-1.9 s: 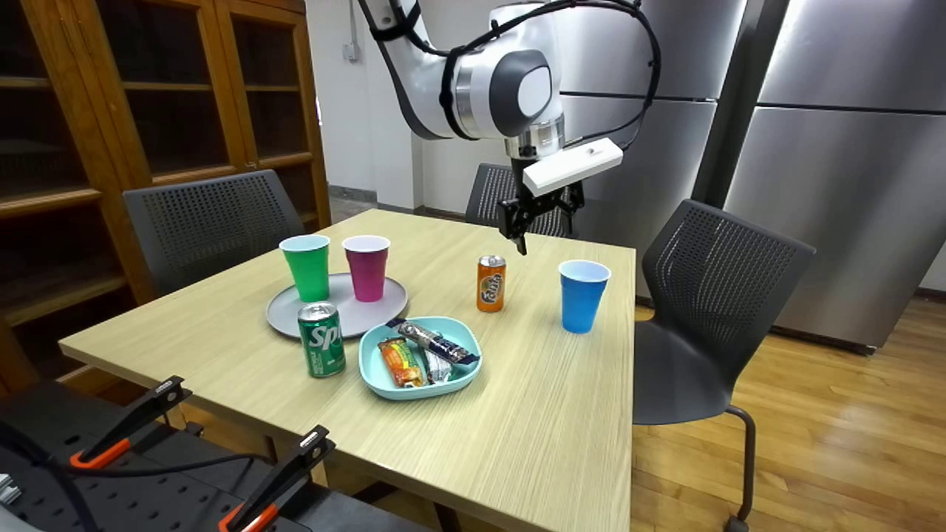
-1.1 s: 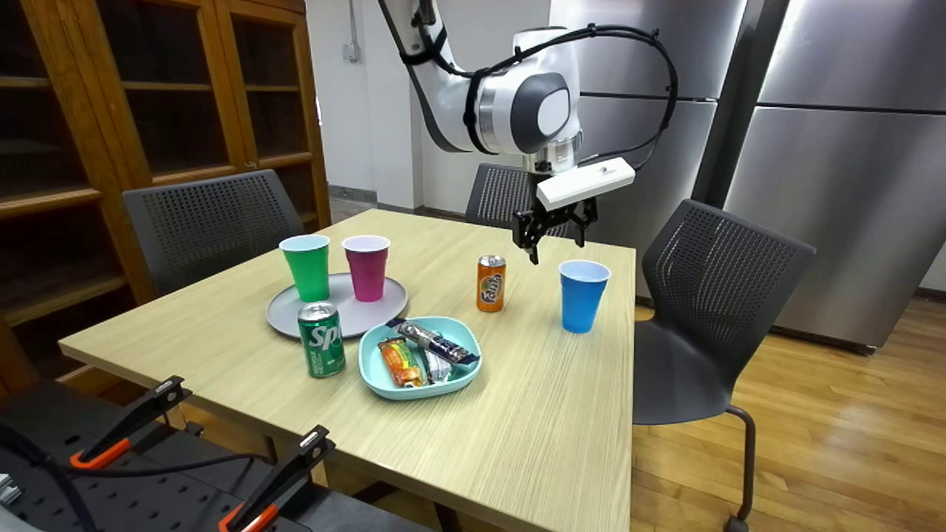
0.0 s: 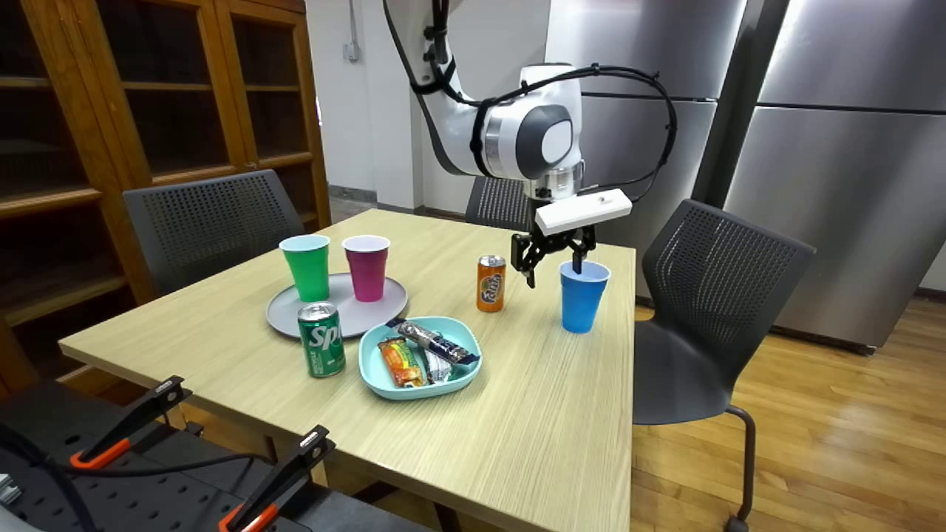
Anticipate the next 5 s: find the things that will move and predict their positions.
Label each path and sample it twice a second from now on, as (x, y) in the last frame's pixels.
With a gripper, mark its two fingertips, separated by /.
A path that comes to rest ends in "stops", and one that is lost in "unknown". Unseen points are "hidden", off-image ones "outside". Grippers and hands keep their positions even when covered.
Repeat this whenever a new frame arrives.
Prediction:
blue plastic cup: (582, 296) (582, 296) (582, 296) (582, 296) (582, 296) (582, 296) (580, 295) (580, 284) (577, 256) (554, 245) (523, 253)
gripper: (575, 274)/(534, 289) (578, 279)/(536, 293) (578, 278)/(536, 290) (574, 277)/(532, 286) (575, 282)/(533, 291) (569, 288)/(539, 295) (559, 292)/(554, 293) (563, 282)/(561, 282) (562, 251)/(560, 252) (537, 241)/(535, 242) (509, 247)/(507, 248)

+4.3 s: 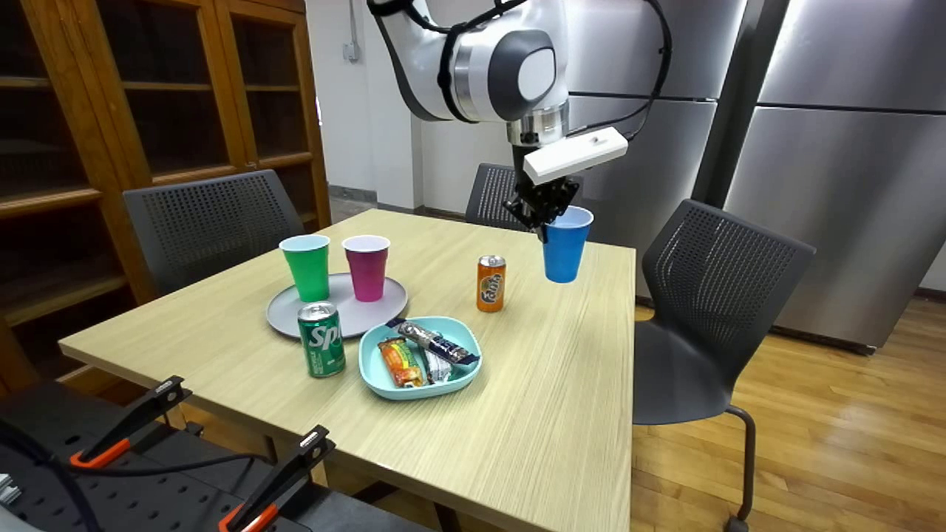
blue plastic cup: (565, 242) (533, 251) (491, 263) (442, 271) (406, 274) (376, 276) (354, 273) (342, 277) (337, 285) (335, 293) (330, 296)
gripper: (546, 242)/(545, 243) (523, 242)/(521, 243) (468, 260)/(467, 261) (419, 265)/(417, 265) (383, 270)/(381, 270) (354, 272)/(352, 272) (331, 268)/(329, 269) (318, 271)/(316, 272) (314, 281)/(312, 281) (314, 286)/(312, 287) (319, 282)/(292, 295)

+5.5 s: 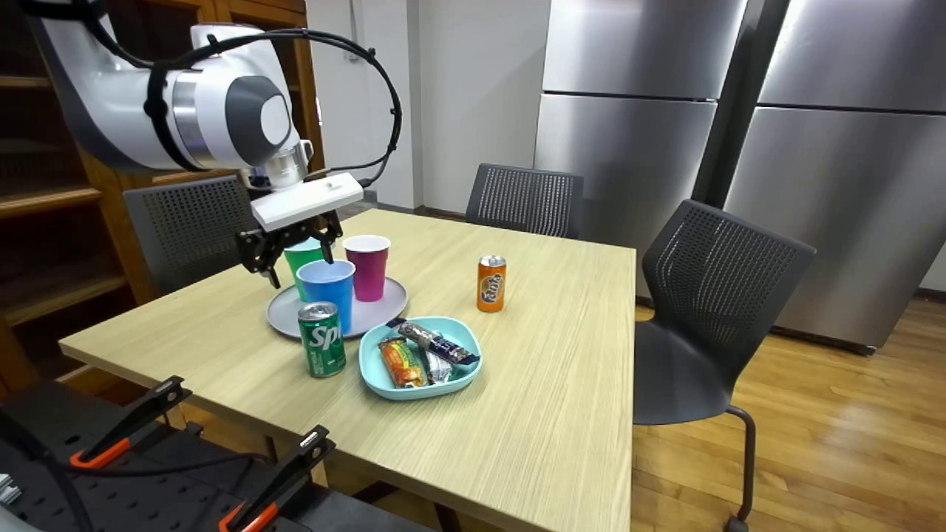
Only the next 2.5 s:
gripper: (326, 262)/(278, 285) (342, 243)/(297, 267) (369, 224)/(324, 251) (378, 233)/(332, 258) (383, 247)/(330, 266) (402, 242)/(346, 255)

